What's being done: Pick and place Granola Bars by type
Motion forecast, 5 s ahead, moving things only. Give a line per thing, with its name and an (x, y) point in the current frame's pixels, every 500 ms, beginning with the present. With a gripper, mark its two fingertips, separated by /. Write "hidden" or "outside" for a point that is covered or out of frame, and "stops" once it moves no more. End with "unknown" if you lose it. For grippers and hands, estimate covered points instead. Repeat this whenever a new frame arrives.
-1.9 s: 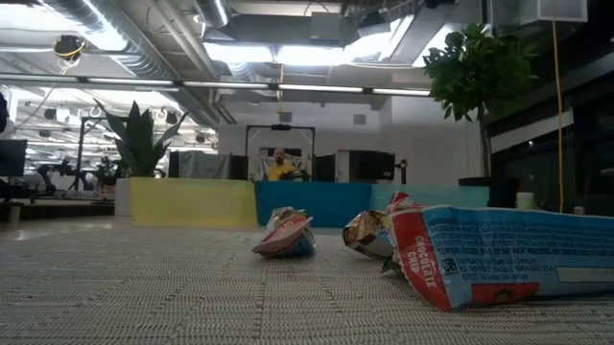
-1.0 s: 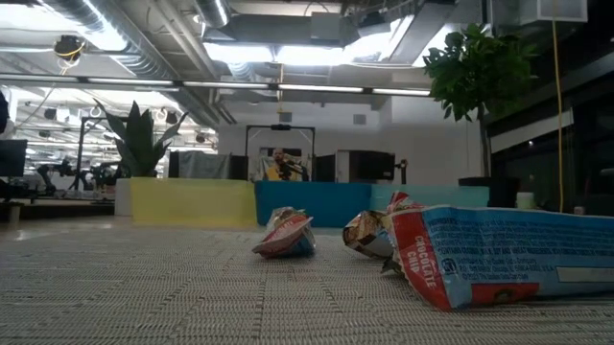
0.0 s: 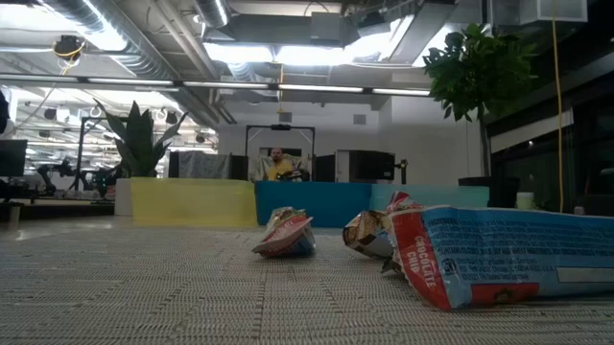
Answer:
silver and brown granola bar: hidden hidden (394, 16) (414, 44) (426, 112) (432, 150) (435, 182) hidden hidden hidden hidden
robot's right gripper: outside outside outside (409, 20)/(409, 22) (407, 99)/(407, 100) (407, 148)/(407, 149) (409, 174)/(410, 175) (404, 201)/(405, 202) (402, 200)/(406, 202) (398, 137)/(399, 141) (467, 81)/(450, 90)

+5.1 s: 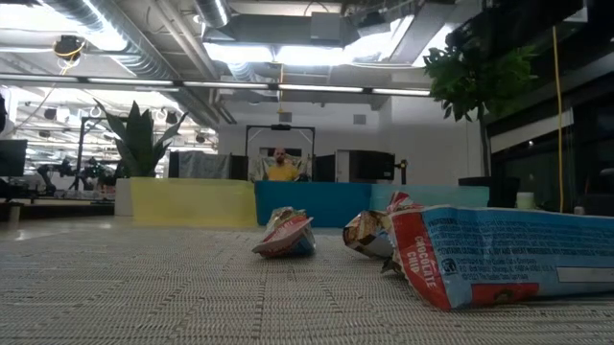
blue and orange granola bar: hidden hidden hidden hidden hidden hidden (458, 148) (441, 57) hidden hidden hidden
robot's right gripper: (497, 74)/(472, 85) (513, 83)/(485, 101) (467, 181)/(451, 189) (457, 251)/(445, 241) (446, 256)/(438, 246) (438, 249)/(437, 248) (445, 169)/(445, 169) (435, 79)/(435, 79) (395, 13)/(395, 13) outside outside

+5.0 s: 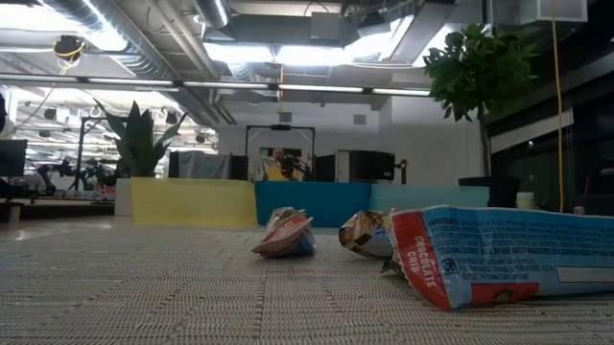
blue and orange granola bar: hidden hidden hidden hidden hidden hidden (241, 51) (217, 100) (213, 140) (212, 173) hidden
robot's left gripper: outside outside outside outside outside outside (252, 34)/(253, 33) (229, 78)/(231, 78) (225, 129)/(227, 129) (221, 169)/(222, 170) (220, 172)/(224, 174)
robot's right gripper: outside outside outside outside (407, 2)/(404, 9) (412, 15)/(408, 18) (405, 31)/(403, 31) (399, 38)/(398, 38) (399, 41)/(398, 41) (403, 49)/(402, 49) (409, 59)/(407, 59)

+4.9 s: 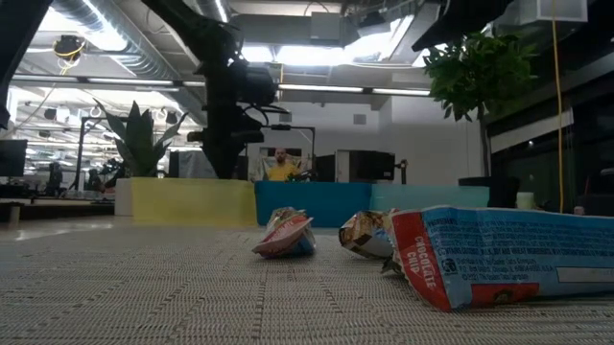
red and silver granola bar: hidden hidden hidden hidden hidden hidden hidden (447, 231) (442, 155) (426, 44) (401, 33)
robot's left gripper: (220, 172)/(223, 173) (225, 151)/(234, 152) (244, 69)/(253, 64) (221, 2)/outside outside outside (201, 3)/outside stops
robot's right gripper: (409, 59)/(407, 59) (415, 55)/(407, 56) (418, 53)/(408, 53) (433, 59)/(419, 63) (439, 99)/(426, 113) (465, 200)/(448, 204) (453, 263)/(445, 249) (448, 262)/(446, 256) (447, 201)/(446, 200) (426, 51)/(427, 52) (408, 53)/(408, 53)

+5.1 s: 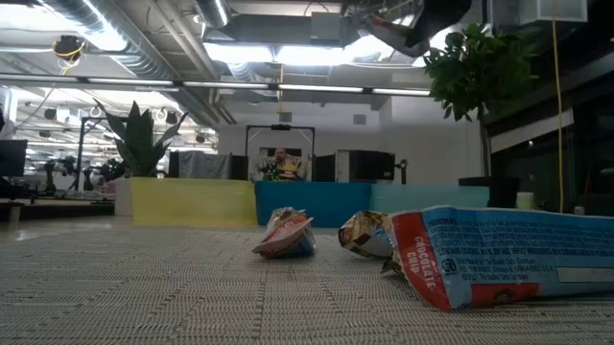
red and silver granola bar: (395, 36) (390, 44) (374, 53) (351, 64) (334, 74) (330, 80) (328, 85) (324, 95) (320, 113) (321, 139) (325, 154)
robot's right gripper: (402, 54)/(403, 54) (394, 57)/(394, 57) (372, 70)/(373, 71) (344, 74)/(345, 74) (336, 88)/(336, 89) (335, 90)/(335, 90) (334, 91)/(335, 92) (325, 97)/(326, 98) (321, 115)/(321, 116) (325, 147)/(325, 148) (329, 163)/(329, 163)

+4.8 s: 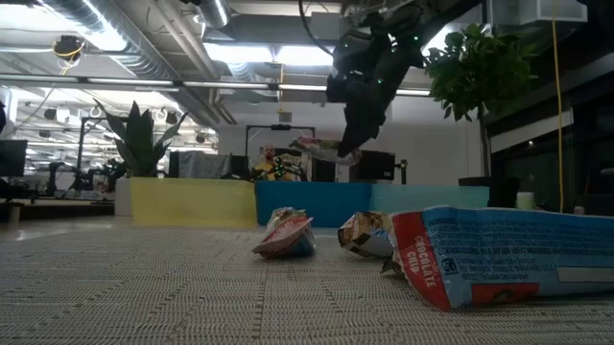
robot's left gripper: outside/(199, 3) (191, 1)/(200, 4) (194, 4)/(202, 6) (194, 4)/(202, 6) (194, 4)/(202, 6) (194, 4)/(202, 6) (194, 5)/(202, 7) outside/(177, 1) (155, 8)/(165, 15) outside/(164, 6) outside
robot's right gripper: (330, 159)/(331, 159) (326, 167)/(326, 167) (323, 193)/(324, 193) (320, 196)/(320, 197) (320, 196)/(320, 197) (307, 176)/(311, 177) (323, 171)/(328, 171) (330, 130)/(333, 129) (324, 75)/(325, 75) (314, 54)/(314, 52) (313, 4)/(312, 11)

